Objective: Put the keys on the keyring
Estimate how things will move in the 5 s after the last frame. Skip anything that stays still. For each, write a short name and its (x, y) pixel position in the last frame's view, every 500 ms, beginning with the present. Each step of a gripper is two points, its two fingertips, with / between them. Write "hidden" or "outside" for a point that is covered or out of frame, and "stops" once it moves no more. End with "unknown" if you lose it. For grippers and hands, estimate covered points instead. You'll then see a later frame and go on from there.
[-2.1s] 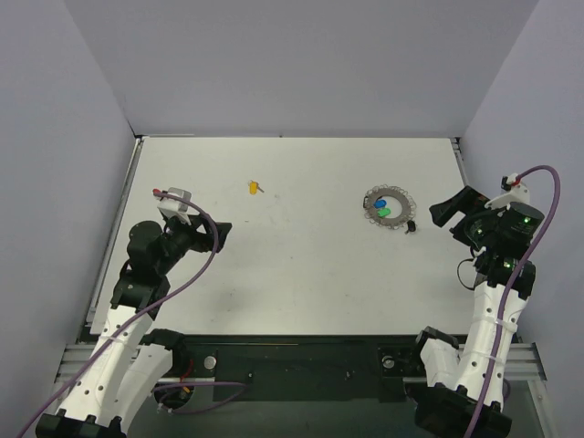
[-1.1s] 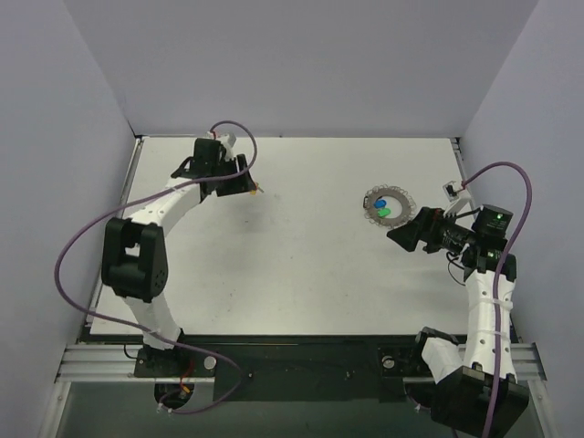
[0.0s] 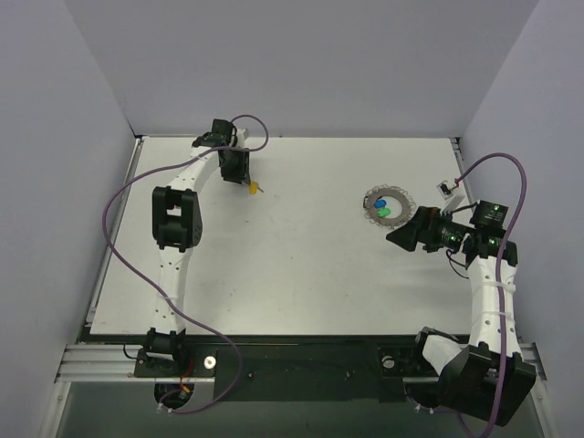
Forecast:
key with yellow tag: (255, 187) (255, 187) (256, 183) (259, 182) (280, 216) (325, 271) (347, 290) (351, 294) (355, 297) (358, 299) (359, 301)
robot's left gripper: (241, 184)/(249, 184) (246, 184)/(252, 184) (250, 184)/(251, 183) (253, 182)/(253, 182) (289, 201)/(289, 201) (330, 273)/(330, 273) (348, 280)/(348, 280) (350, 286)/(350, 286) (357, 288)/(357, 288) (358, 293)/(358, 293) (358, 293)/(358, 293)
robot's right gripper: (388, 236)/(407, 234) (387, 236)/(407, 234) (387, 236)/(407, 234) (387, 237)/(407, 234) (378, 253)/(397, 240) (365, 288)/(371, 259) (367, 305)/(366, 277) (366, 302)/(364, 287) (365, 301)/(363, 289) stops

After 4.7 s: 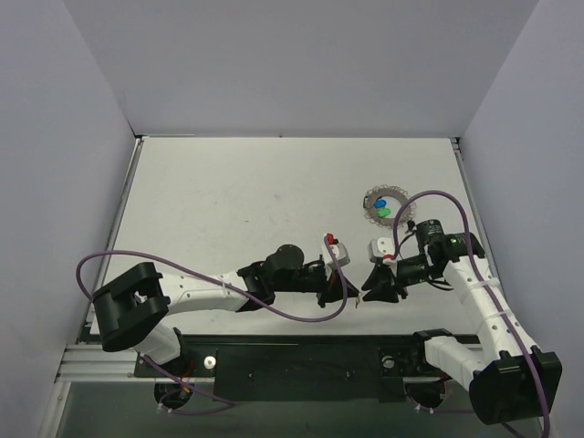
key with yellow tag: (358, 300) (359, 301) (360, 302) (357, 299) (355, 291) (354, 288) stops
robot's left gripper: (358, 293)/(358, 293) (359, 293)/(359, 293) (359, 293)/(359, 293) (355, 286)/(356, 288) (343, 282)/(346, 289) (346, 282)/(348, 289) (346, 277)/(349, 285) (346, 278)/(348, 282) (351, 276)/(352, 280) stops
robot's right gripper: (363, 299)/(361, 289) (361, 297)/(360, 292) (361, 296)/(360, 293) (360, 296)/(360, 293) (359, 287)/(359, 284) (355, 278)/(355, 276) stops

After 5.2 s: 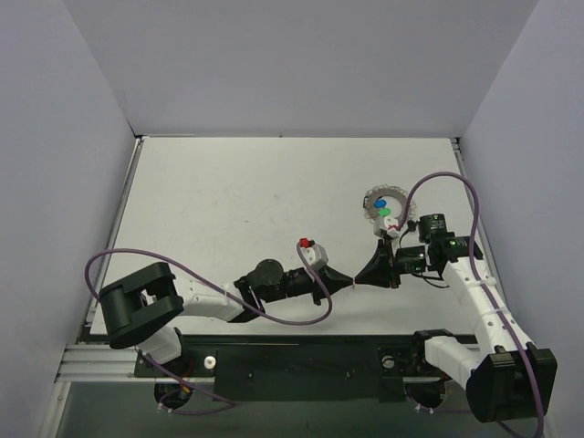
key with yellow tag: (353, 283) (348, 287) (347, 295) (348, 296) (351, 296) (351, 294) (356, 293) (384, 282) (409, 280) (420, 288) (413, 272)
robot's left gripper: (352, 280)/(352, 280) (346, 281)/(346, 281) (344, 290)/(344, 290) (345, 293)/(345, 293) (350, 290)/(350, 290) (350, 288)/(350, 288) (340, 275)/(342, 282) (277, 231)/(292, 251) (249, 243)/(266, 265) (245, 241)/(263, 264) (243, 239)/(261, 261)
robot's right gripper: (355, 281)/(355, 278) (358, 292)/(358, 283) (358, 297)/(357, 283) (355, 294)/(354, 283) (353, 290)/(352, 283) (352, 287)/(352, 284) (352, 285)/(352, 283) (375, 267)/(376, 265) (419, 276)/(421, 275) (421, 281)/(423, 280) (410, 262)/(412, 261)

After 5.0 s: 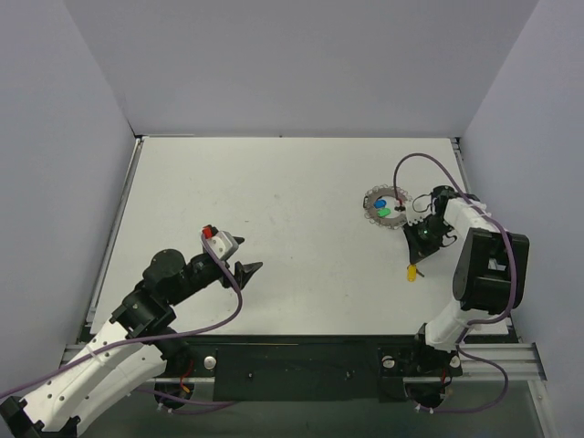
robot's left gripper: (244, 240)/(262, 262) (243, 239)/(261, 260) (243, 238)/(260, 260) (242, 238)/(260, 259) (231, 231)/(253, 250) (224, 229)/(248, 243) (222, 228)/(246, 242) (222, 228)/(246, 242) (221, 228)/(245, 241) (222, 228)/(245, 242) (236, 231)/(255, 249)
robot's right gripper: (411, 263)/(413, 262) (408, 259)/(410, 258) (406, 259)/(412, 256) (418, 241)/(426, 238) (420, 211)/(436, 211) (421, 190)/(434, 193) (414, 198)/(424, 201) (410, 209)/(419, 212) (410, 212)/(415, 213) (407, 213)/(409, 214) (393, 196)/(395, 196)

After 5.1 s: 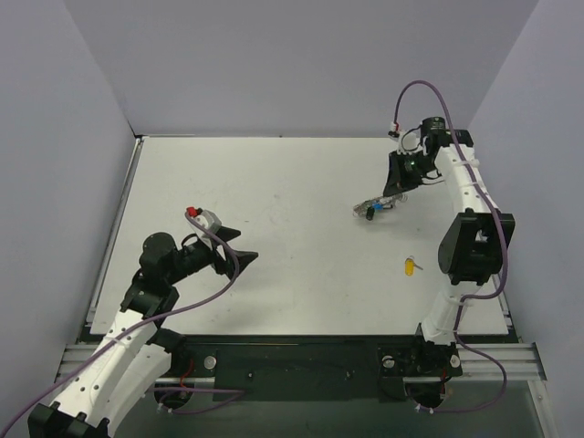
large metal keyring with tagged keys: (379, 205) (346, 251) (328, 276) (329, 283) (330, 290) (332, 291) (332, 290) (331, 290) (325, 290) (315, 294) (317, 291)
robot's left gripper: (240, 233)/(257, 253) (260, 242)/(273, 261) (289, 260)/(302, 280) (308, 267)/(317, 285) (328, 267)/(331, 275) (333, 268)/(335, 273) (332, 271)/(334, 275) (334, 274)/(334, 274) (324, 277)/(324, 277) (317, 282)/(317, 282) (316, 270)/(316, 270)
robot's right gripper: (385, 196)/(387, 196) (348, 233)/(350, 232) (334, 255)/(334, 253) (337, 270)/(337, 268) (337, 274)/(335, 272) (336, 274)/(334, 272) (336, 274)/(334, 272) (336, 275)/(334, 272) (349, 271)/(342, 258) (348, 285)/(342, 271) (334, 276)/(327, 260)

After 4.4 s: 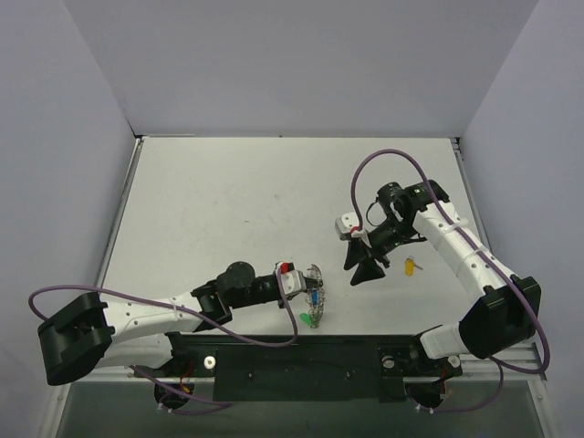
large metal keyring with tagged keys: (315, 295) (317, 292) (319, 288) (320, 286) (319, 286) (320, 284) stops
robot's left gripper: (317, 282)/(317, 282) (316, 271)/(316, 271) (318, 271)/(318, 271) (319, 270)/(319, 270) (318, 270)/(318, 270) (319, 270)/(319, 270) (304, 261)/(310, 271) (313, 259)/(318, 269) (321, 258)/(324, 265) (322, 260)/(325, 265) (324, 263)/(324, 265)
robot's right gripper: (350, 284)/(344, 270) (337, 274)/(331, 258) (325, 272)/(320, 259) (322, 270)/(320, 265) (321, 270)/(319, 265) (321, 270)/(320, 268) (323, 265)/(322, 263) stops

